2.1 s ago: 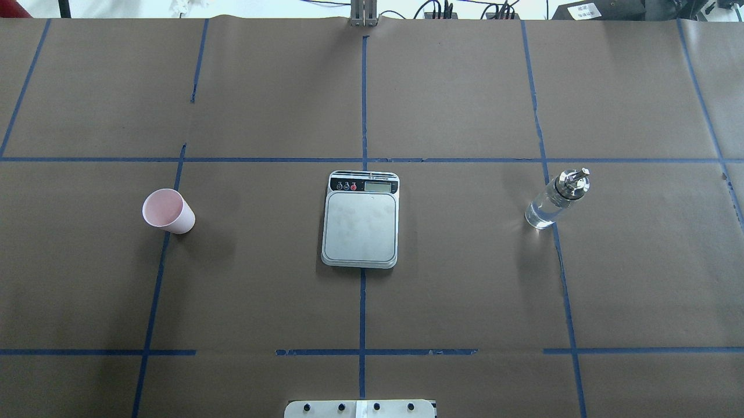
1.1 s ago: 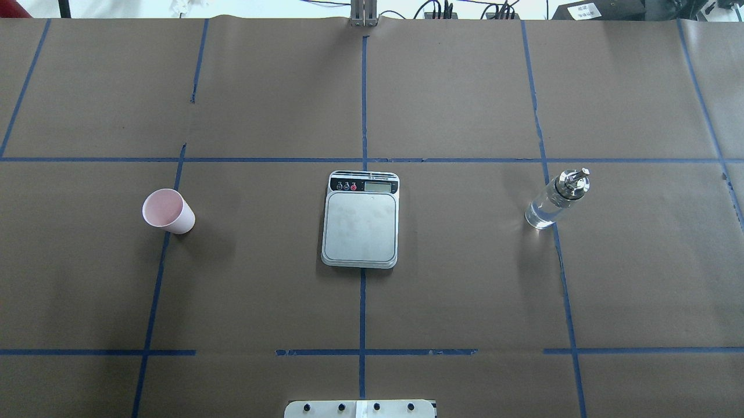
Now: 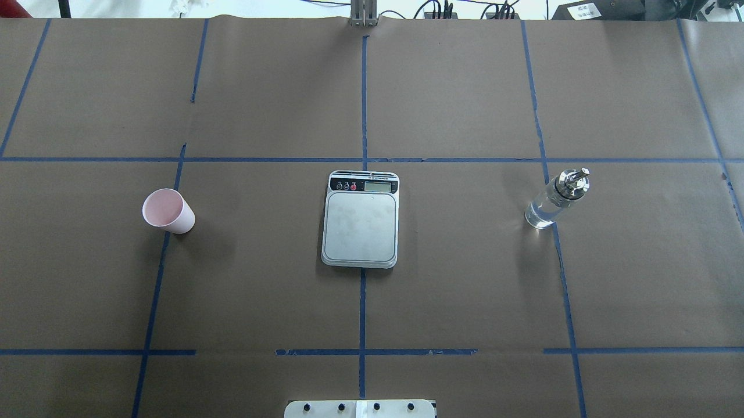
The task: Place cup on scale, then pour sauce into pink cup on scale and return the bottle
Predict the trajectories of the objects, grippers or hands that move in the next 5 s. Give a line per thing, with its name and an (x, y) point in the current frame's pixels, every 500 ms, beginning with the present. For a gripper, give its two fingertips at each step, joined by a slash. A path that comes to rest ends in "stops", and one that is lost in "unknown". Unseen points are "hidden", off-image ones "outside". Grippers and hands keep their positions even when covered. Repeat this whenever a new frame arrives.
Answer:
pink cup: (169, 211) (169, 211) (169, 211) (169, 211) (175, 210) (200, 204) (260, 187) (322, 192) (345, 196) stops
left gripper: outside outside outside (151, 206)/(145, 209) (159, 205)/(153, 208) (187, 198)/(181, 201) (259, 176)/(251, 181) (327, 178)/(319, 182) (351, 179)/(343, 184) (349, 177)/(341, 182) (335, 169)/(328, 175)

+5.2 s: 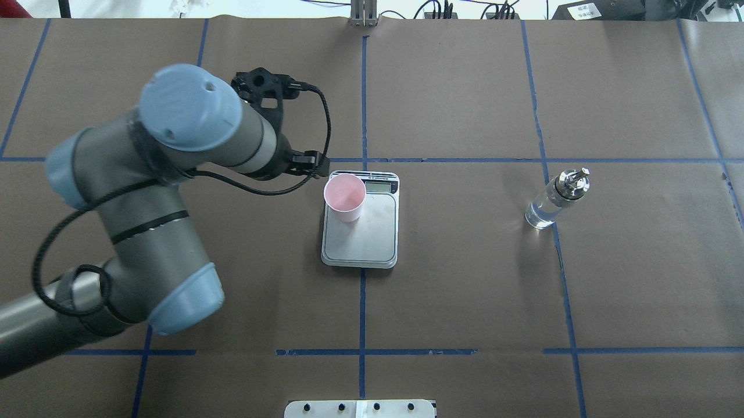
right gripper: outside outside (722, 149)/(734, 140) (631, 193)/(648, 180) (569, 255)/(572, 244) (556, 254)/(558, 241) (551, 243)/(554, 228) (544, 233)/(549, 218) (538, 224)/(545, 208) (531, 216)/(542, 200) (527, 209)/(549, 195)

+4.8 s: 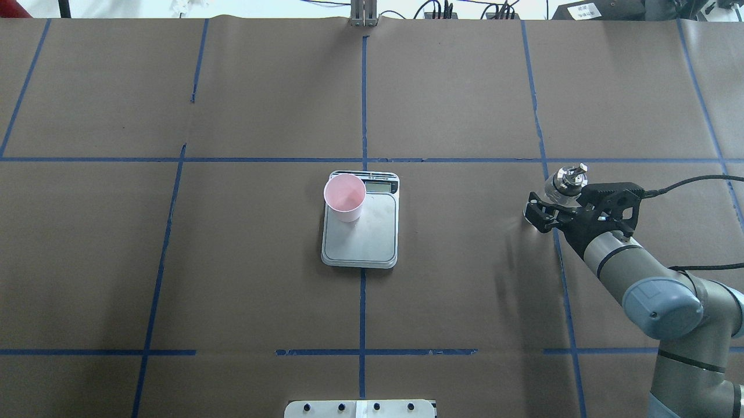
clear bottle with metal spout: (555, 195) (555, 194) (561, 189) (539, 175) (492, 171) (439, 172) (429, 173) (420, 170) (421, 165) (423, 160) (424, 157)
right gripper: (527, 211)/(543, 196) (528, 205)/(559, 193) (537, 197)/(568, 190) (516, 183)/(548, 178) (475, 177)/(507, 170) (431, 174)/(461, 165) (424, 175)/(449, 163) (416, 175)/(433, 154) (416, 173)/(430, 147) (416, 170)/(427, 140) (417, 169)/(426, 136)

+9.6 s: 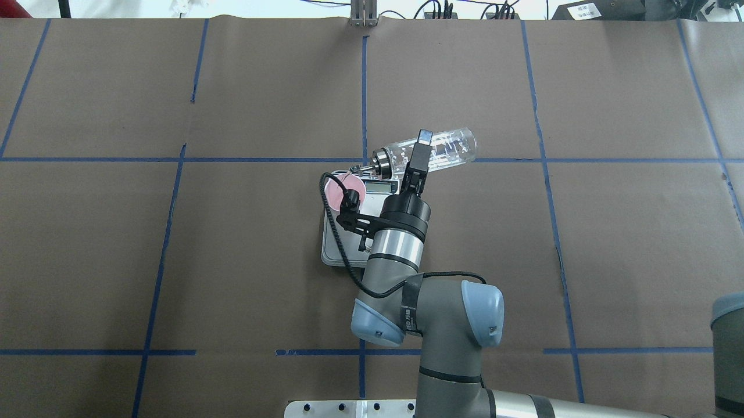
clear bottle with metal spout: (423, 154) (415, 160) (449, 166) (487, 173) (542, 194) (549, 202) stops
right gripper: (416, 166)/(425, 134) (414, 167)/(437, 148) (437, 174)/(466, 163) (463, 182)/(497, 177) (517, 200)/(551, 195) (527, 205)/(559, 201) (528, 206)/(559, 203) (529, 208)/(559, 205) (524, 210)/(566, 203) (522, 211)/(568, 203) (520, 236)/(570, 221)

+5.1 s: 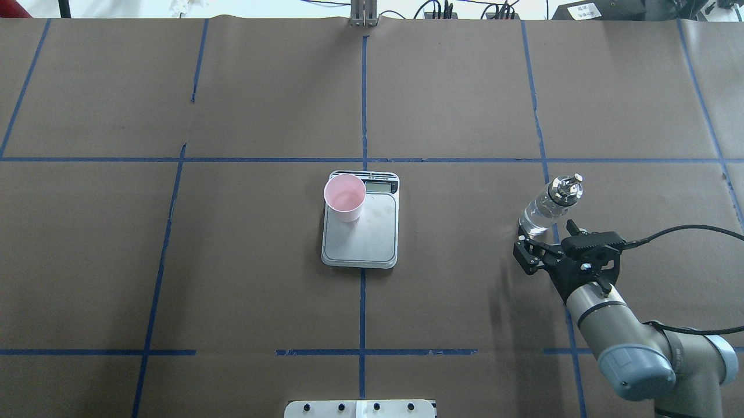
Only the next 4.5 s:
right gripper: (520, 242)/(571, 224) (552, 256)/(602, 240) (589, 222)/(640, 205) (667, 178)/(717, 156) outside outside outside outside outside outside

